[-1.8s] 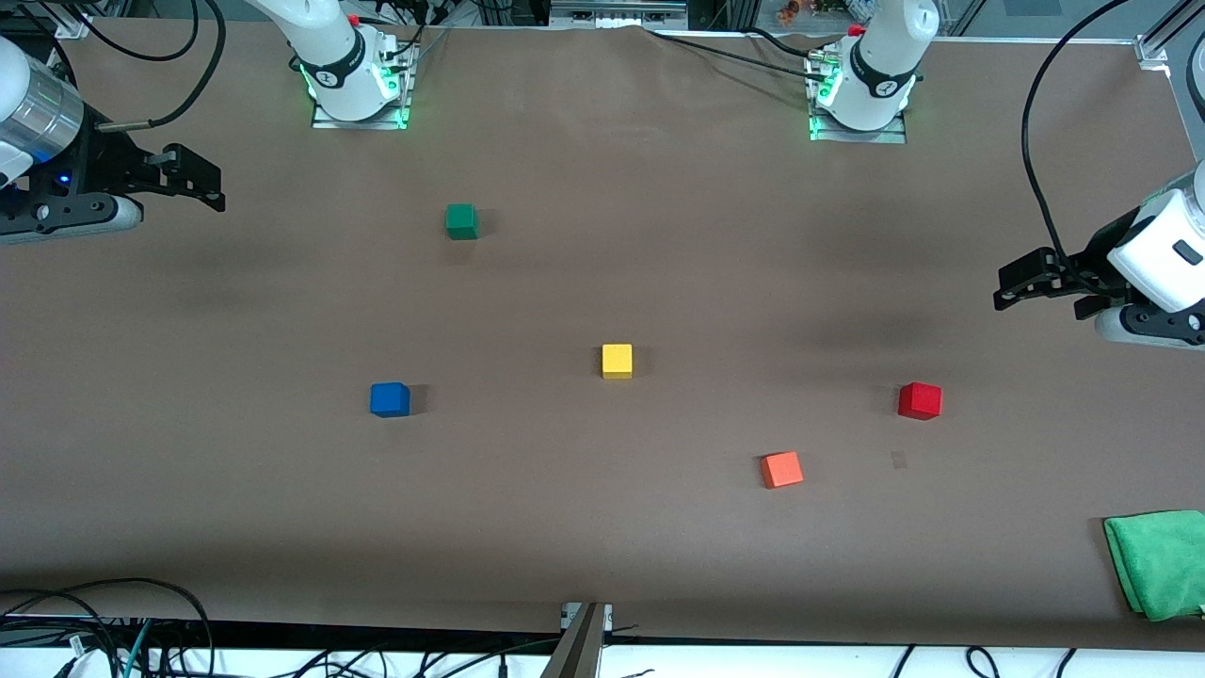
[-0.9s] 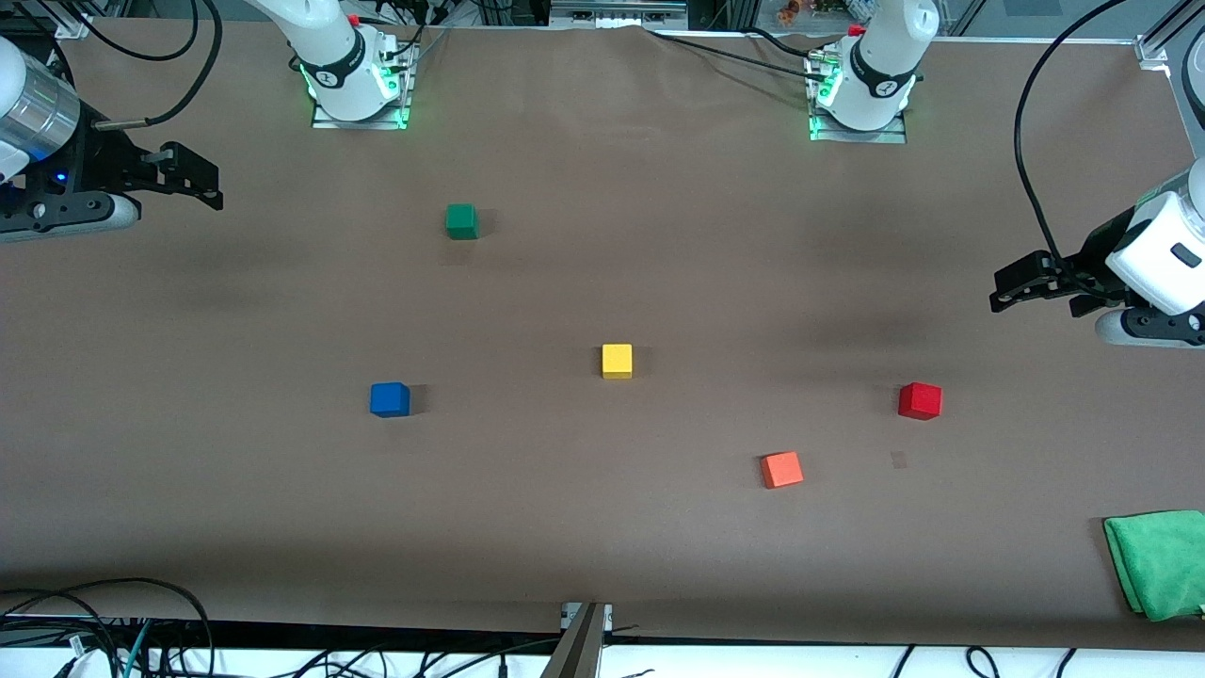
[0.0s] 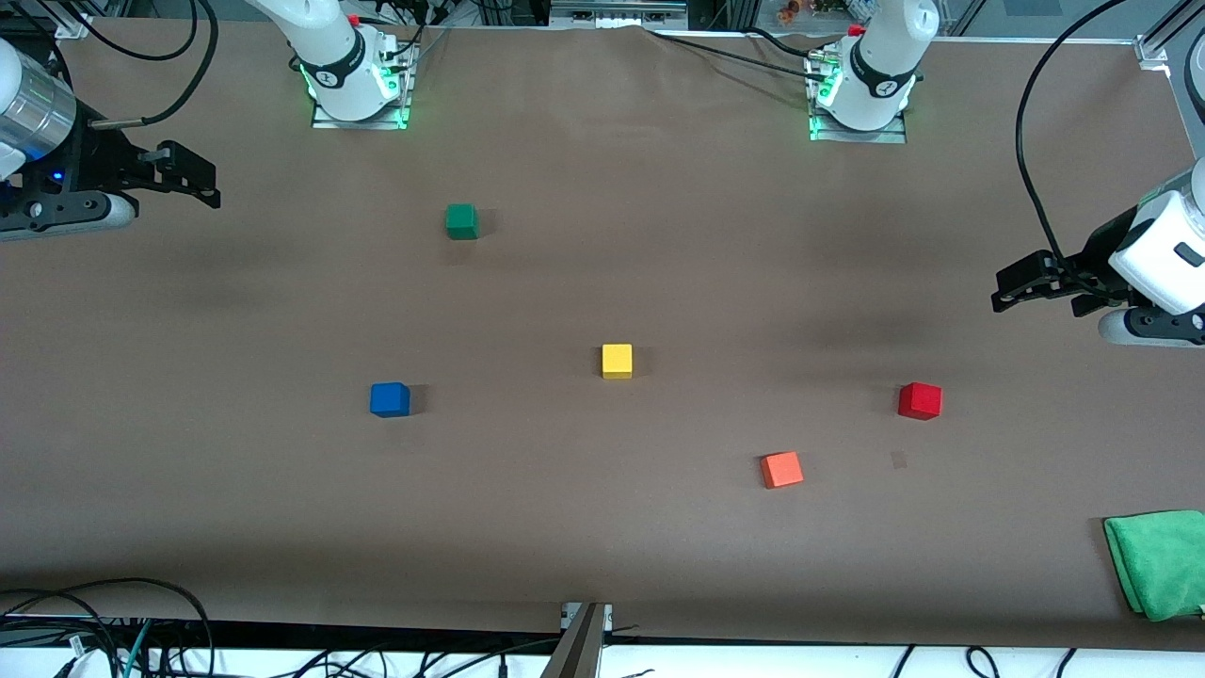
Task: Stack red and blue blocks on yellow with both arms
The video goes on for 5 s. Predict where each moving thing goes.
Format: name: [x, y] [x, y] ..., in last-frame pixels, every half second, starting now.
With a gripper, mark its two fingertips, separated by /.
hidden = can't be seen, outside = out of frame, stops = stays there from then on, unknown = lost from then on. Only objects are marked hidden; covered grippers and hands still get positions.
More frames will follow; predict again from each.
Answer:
robot's left gripper: [996, 304]/[1070, 308] [994, 310]/[1066, 312] [952, 367]/[1014, 370] [950, 402]/[1008, 408] [924, 423]/[978, 429] [911, 413]/[964, 418] [900, 403]/[951, 408] [898, 406]/[949, 410] [903, 407]/[944, 410] [911, 411]/[941, 413] [908, 401]/[940, 401]
robot's right gripper: [140, 211]/[215, 202] [141, 222]/[216, 213] [138, 223]/[213, 215] [139, 232]/[215, 224] [152, 252]/[225, 245] [162, 260]/[234, 253] [166, 266]/[237, 258] [161, 270]/[232, 263] stops

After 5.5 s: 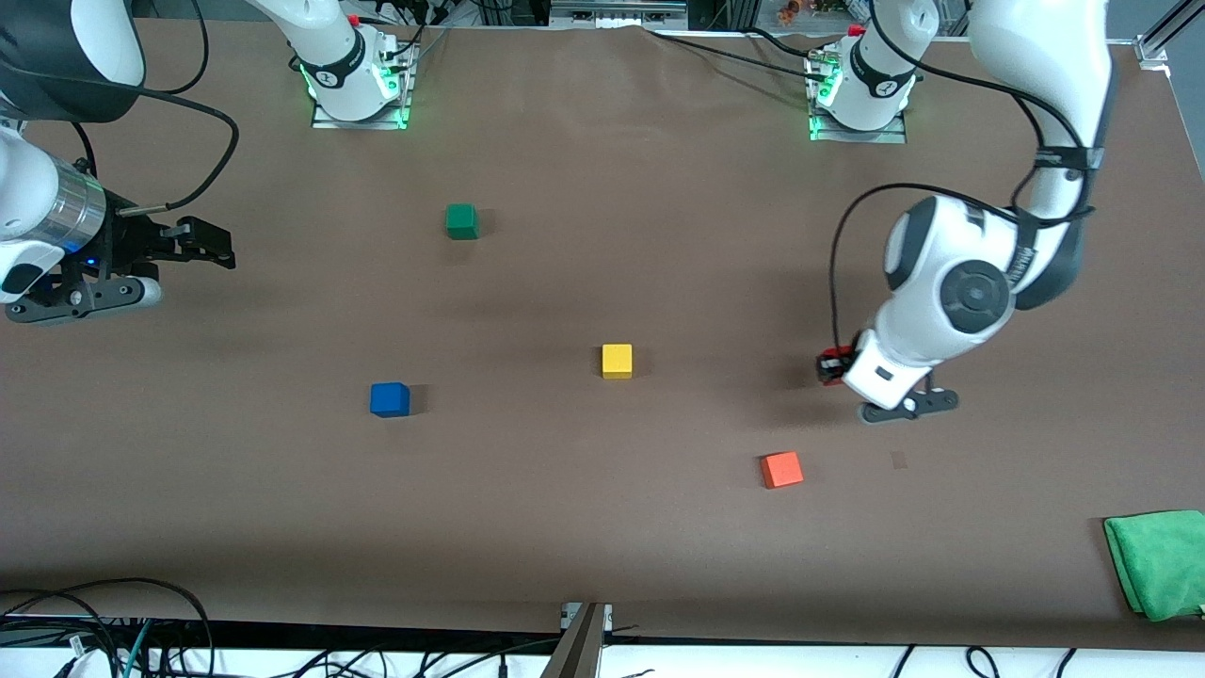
red block: [838, 365] [741, 345] hidden hidden hidden hidden hidden [623, 350] stops
robot's left gripper: [823, 375]/[855, 369] [734, 350]/[764, 338] [676, 360]/[706, 344] [638, 344]/[666, 328] [611, 341]/[639, 325] [613, 362]/[640, 346] [610, 359]/[636, 343] [609, 357]/[634, 341] [609, 359]/[634, 342] [602, 366]/[627, 350] [603, 367]/[628, 350]

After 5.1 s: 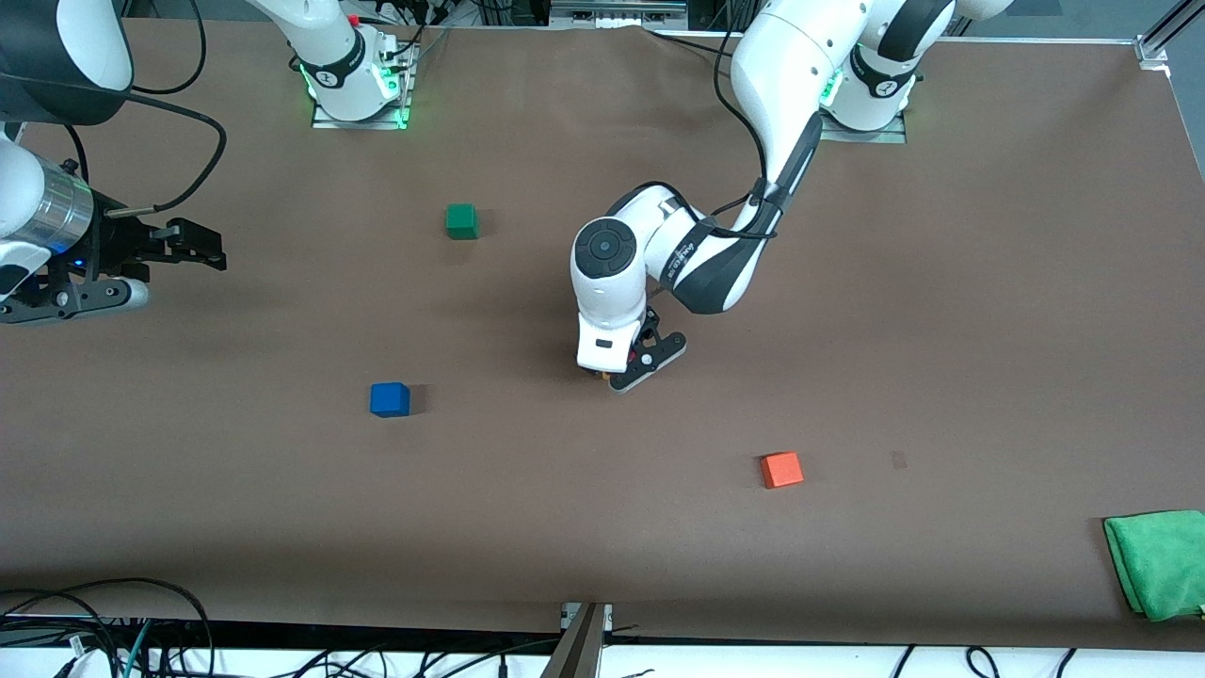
blue block: [390, 399] [390, 399] [390, 399] [390, 399] [390, 399] [390, 399] [390, 399] [390, 399] [390, 399] [391, 397] [424, 379]
robot's left gripper: [604, 367]/[629, 350] [607, 368]/[633, 352] [598, 371]/[642, 343] [607, 361]/[651, 332] [595, 339]/[640, 309] [605, 283]/[660, 254] [690, 246]/[754, 222] [774, 223]/[848, 209] [848, 212]/[925, 209] [994, 236]/[1070, 241] [1042, 284]/[1114, 290]
robot's right gripper: [151, 275]/[221, 264] [151, 275]/[221, 264] [151, 275]/[221, 264] [149, 281]/[218, 272] [162, 307]/[227, 300] [253, 353]/[311, 346] [300, 390]/[353, 386] [345, 410]/[395, 407] [364, 409]/[409, 407] [373, 409]/[402, 407] [402, 392]/[433, 392]

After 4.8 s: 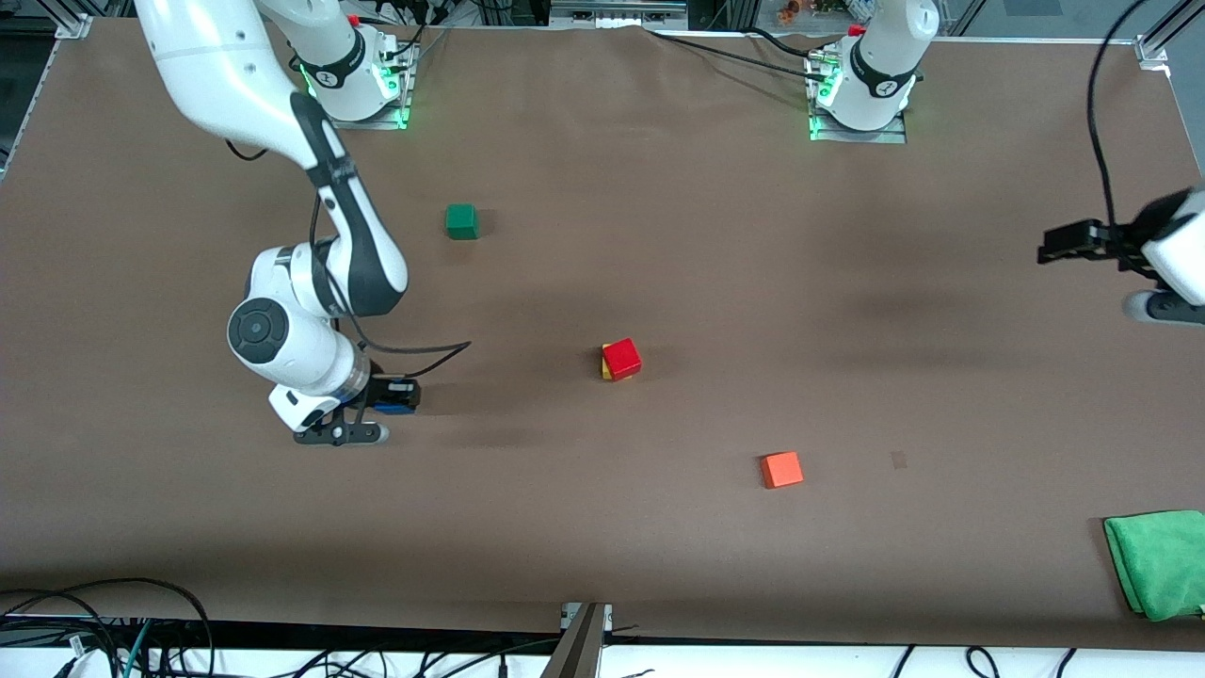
blue block: [394, 395] [469, 356] [589, 321] [626, 315] [624, 329] [622, 337] stops
robot's left gripper: [1041, 255]/[1116, 262] [997, 315]/[1062, 322] [943, 312]/[1007, 316] [985, 252]/[1058, 257] [996, 241]/[1072, 247] [1009, 233]/[1088, 240] [1004, 233]/[1082, 239] [994, 243]/[1071, 249] [994, 246]/[1070, 252] [978, 272]/[1051, 273] [975, 279]/[1047, 280]
robot's right gripper: [381, 404]/[410, 404] [451, 364]/[484, 365] [575, 327]/[608, 331] [606, 327]/[638, 330] [606, 343]/[638, 346] [603, 347]/[635, 349] [603, 350]/[635, 353] [591, 351]/[646, 355] [496, 368]/[557, 379] [320, 334]/[382, 349] [221, 249]/[286, 260]

